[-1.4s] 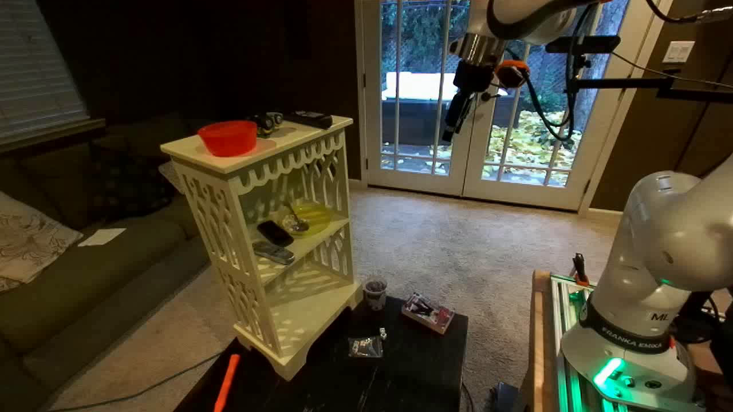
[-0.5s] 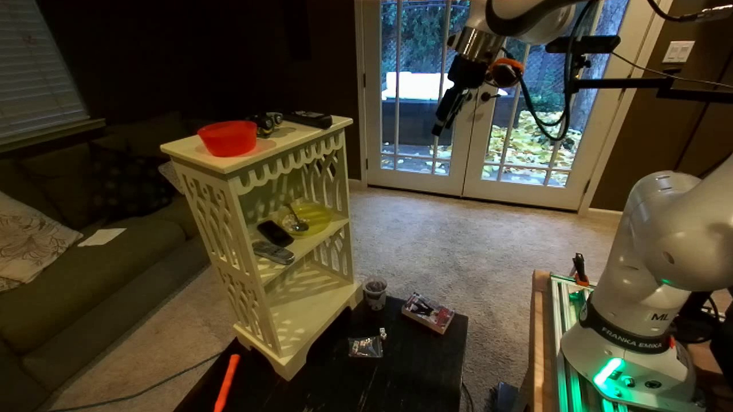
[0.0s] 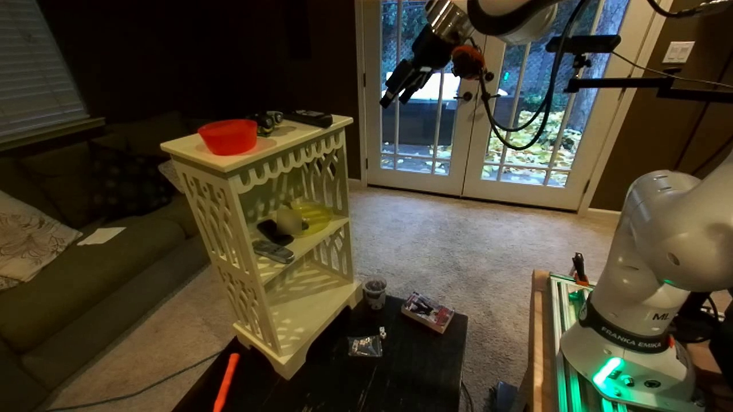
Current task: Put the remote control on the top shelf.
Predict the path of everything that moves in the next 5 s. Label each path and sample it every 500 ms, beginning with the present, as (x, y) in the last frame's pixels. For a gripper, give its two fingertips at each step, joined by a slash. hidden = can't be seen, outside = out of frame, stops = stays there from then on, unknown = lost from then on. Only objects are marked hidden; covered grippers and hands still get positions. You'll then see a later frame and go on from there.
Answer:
long black remote control: (308, 118) (308, 118) (308, 118) (308, 118) (308, 118) (308, 118) (308, 118) (308, 118) (309, 118) (313, 113) (318, 104)
gripper: (402, 102)/(384, 106) (390, 100)/(370, 103) (352, 97)/(327, 104) (348, 99)/(322, 106) (338, 111)/(315, 120) (336, 98)/(313, 106) (332, 104)/(310, 113) (333, 119)/(311, 128) (328, 119)/(313, 123) (330, 116)/(316, 119) (337, 105)/(323, 106)

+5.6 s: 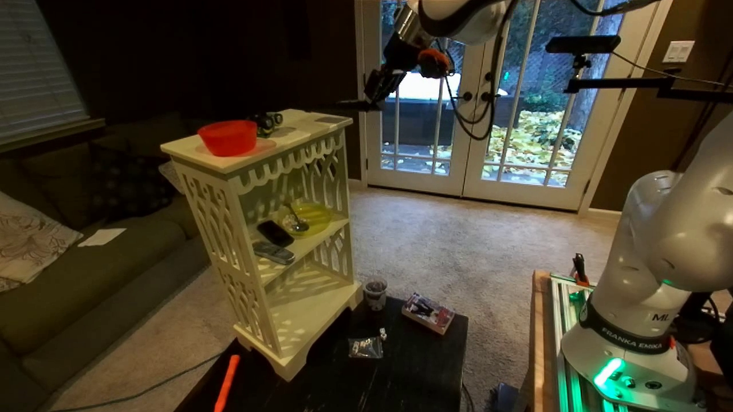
long black remote control: (345, 105) (364, 118) (370, 151) (368, 174) (362, 189) (354, 206) (335, 226) (319, 227) (312, 233) (299, 234) (286, 230)
gripper: (376, 106)/(366, 109) (400, 117)/(398, 123) (407, 138)/(411, 146) (403, 176)/(410, 183) (389, 182)/(388, 190) (384, 185)/(381, 193) (369, 217)/(362, 225) (351, 226)/(340, 234) (350, 236)/(338, 243) (337, 247)/(322, 253) (317, 242)/(302, 248)

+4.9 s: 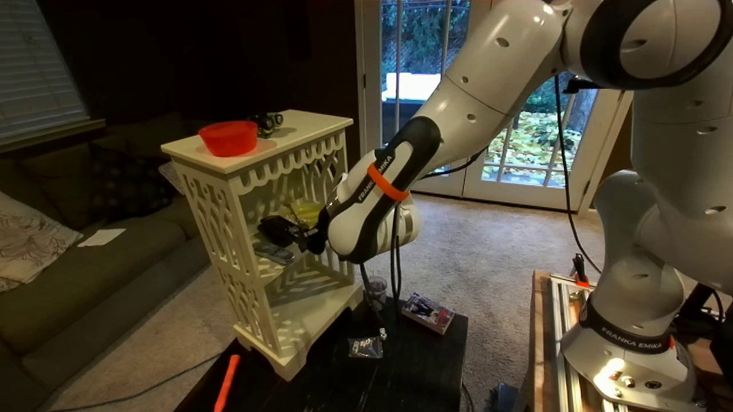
long black remote control: (286, 230) (282, 231) (261, 231) (261, 230) (263, 230) (264, 230) (264, 231) (263, 232) (266, 237) (268, 241) (270, 241)
gripper: (317, 242)/(302, 248) (313, 243)/(297, 250) (277, 242)/(259, 245) (292, 245)/(276, 247) (293, 245)/(277, 247) (289, 245)/(273, 248) (286, 242)/(271, 246) (284, 246)/(269, 251) (291, 244)/(275, 250) (295, 239)/(270, 250) (304, 226)/(279, 235)

